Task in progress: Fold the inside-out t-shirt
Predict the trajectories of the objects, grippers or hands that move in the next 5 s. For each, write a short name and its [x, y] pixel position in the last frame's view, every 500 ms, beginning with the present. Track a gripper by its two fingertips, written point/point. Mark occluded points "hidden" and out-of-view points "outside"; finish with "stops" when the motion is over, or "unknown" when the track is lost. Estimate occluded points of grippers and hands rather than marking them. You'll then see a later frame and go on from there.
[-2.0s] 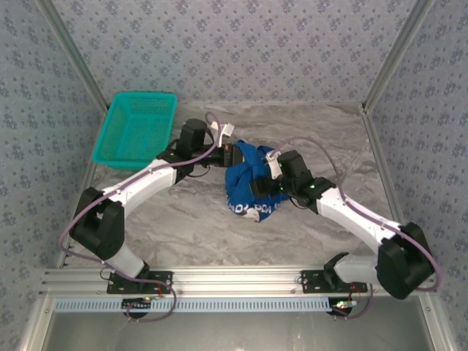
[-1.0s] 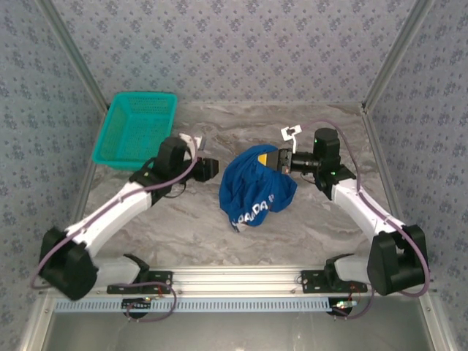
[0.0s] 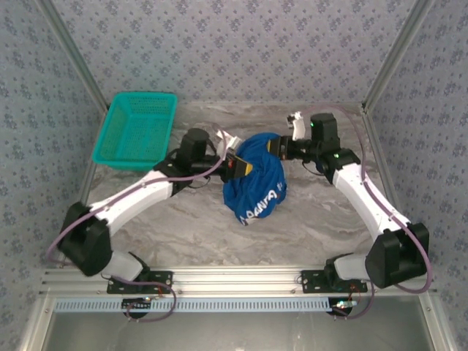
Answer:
blue printed t-shirt: [254, 178] [224, 184] [222, 183] [228, 184] [233, 194] [242, 201] [243, 202] [238, 199] [231, 197] [228, 191] [229, 181]
robot's left gripper: [251, 167]/[251, 167] [237, 146]/[237, 146] [240, 147]/[240, 147] [208, 148]/[221, 150] [220, 174]/[233, 177] [220, 190]/[234, 195] [226, 178]/[241, 186] [250, 196]/[258, 205] [235, 186]/[235, 186] [201, 194]/[201, 194] [201, 198]/[201, 198]
robot's right gripper: [267, 145]/[269, 145] [267, 143]/[283, 138] [238, 164]/[243, 161] [252, 157]/[252, 156] [260, 167]/[262, 166] [288, 184]/[305, 186] [275, 182]/[288, 184] [280, 183]/[291, 186] [280, 180]/[291, 183] [260, 197]/[269, 196] [257, 196]/[267, 196]

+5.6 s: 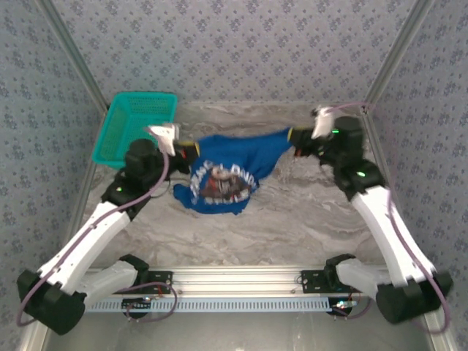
blue printed t-shirt: [230, 170] [253, 142] [259, 153] [261, 173] [263, 189] [263, 190] [263, 191] [264, 192] [267, 193] stops
robot's left gripper: [197, 145]/[197, 145] [203, 95]/[203, 95] [219, 100]/[219, 100] [173, 168]/[187, 167] [216, 163]/[230, 169] [227, 153]/[227, 153] [218, 153]/[218, 153] [211, 161]/[211, 161] [202, 179]/[213, 182] [229, 181]/[240, 191] [246, 171]/[246, 171]
robot's right gripper: [289, 132]/[290, 132] [320, 77]/[321, 77] [335, 40]/[336, 40] [219, 132]/[220, 132] [220, 132]/[220, 132] [222, 124]/[230, 123] [243, 172]/[254, 168] [243, 165]/[243, 164] [252, 173]/[252, 173] [252, 174]/[252, 174] [269, 166]/[281, 166]

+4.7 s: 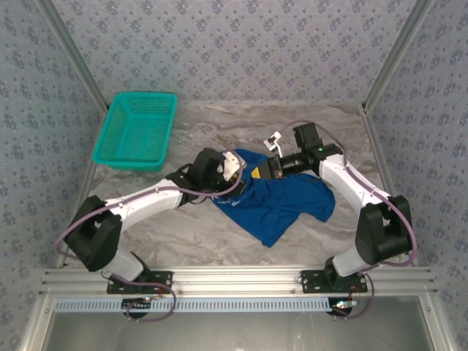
blue printed t-shirt: [269, 195] [266, 194] [264, 194] [263, 195] [263, 197] [265, 204] [265, 205] [265, 206] [263, 201] stops
robot's left gripper: [238, 179]/[243, 184] [244, 171]/[244, 171] [244, 170]/[244, 170] [244, 170]/[244, 170] [226, 168]/[226, 168] [214, 172]/[224, 172] [235, 173]/[244, 183] [249, 178]/[252, 182] [242, 159]/[242, 159] stops
robot's right gripper: [253, 175]/[253, 175] [266, 175]/[280, 172] [259, 187]/[276, 188] [249, 185]/[263, 186] [258, 173]/[258, 173] [255, 178]/[255, 177] [256, 182]/[256, 182] [257, 184]/[257, 184] [268, 163]/[276, 160] [257, 173]/[269, 172] [256, 178]/[269, 180]

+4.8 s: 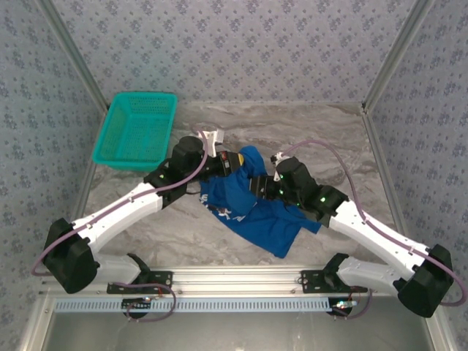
robot's left gripper: [242, 158]/[242, 158] [243, 159]/[243, 159] [225, 158]/[225, 158] [223, 156]/[227, 155] [207, 164]/[219, 164] [221, 166]/[235, 171] [236, 169]/[245, 177] [241, 160]/[241, 161] [238, 157]/[238, 157] stops
robot's right gripper: [253, 183]/[264, 183] [252, 174]/[263, 176] [261, 154]/[261, 154] [250, 169]/[250, 169] [254, 168]/[254, 168] [252, 168]/[252, 168] [252, 171]/[252, 171] [267, 164]/[272, 162] [262, 172]/[269, 167] [243, 173]/[250, 169] [249, 162]/[249, 162]

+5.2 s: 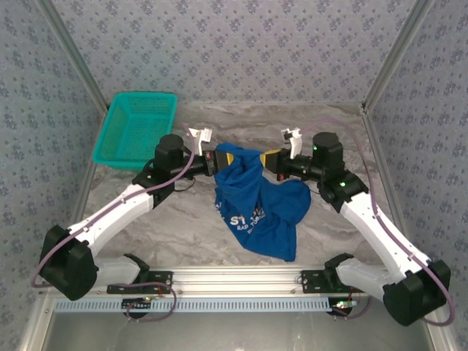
robot's left gripper: [232, 157]/[232, 157] [213, 159]/[226, 159] [234, 170]/[240, 173] [244, 167]/[253, 173] [240, 160]/[240, 160] stops
robot's right gripper: [260, 157]/[261, 157] [259, 157]/[259, 157] [257, 164]/[257, 164] [257, 170]/[257, 170] [276, 163]/[276, 162] [275, 166]/[287, 162] [247, 176]/[259, 169] [256, 166]/[259, 165] [263, 163]/[266, 162] [257, 169]/[262, 167] [253, 169]/[258, 166]

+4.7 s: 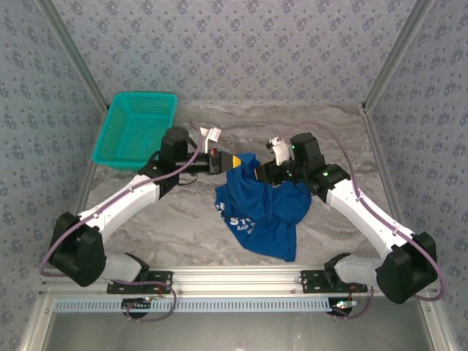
robot's left gripper: [240, 162]/[240, 162] [239, 162]/[239, 162] [224, 155]/[227, 154] [233, 160]/[245, 165] [243, 150]/[258, 157] [233, 141]/[238, 141] [226, 148]/[232, 148] [246, 165]/[251, 166] [243, 153]/[252, 154] [255, 140]/[255, 140] [249, 157]/[249, 157]
robot's right gripper: [255, 171]/[261, 168] [253, 164]/[255, 163] [266, 155]/[266, 155] [264, 155]/[264, 155] [263, 158]/[263, 158] [274, 160]/[274, 160] [276, 161]/[277, 161] [267, 159]/[267, 159] [264, 159]/[265, 159] [268, 162]/[269, 162] [283, 156]/[283, 156]

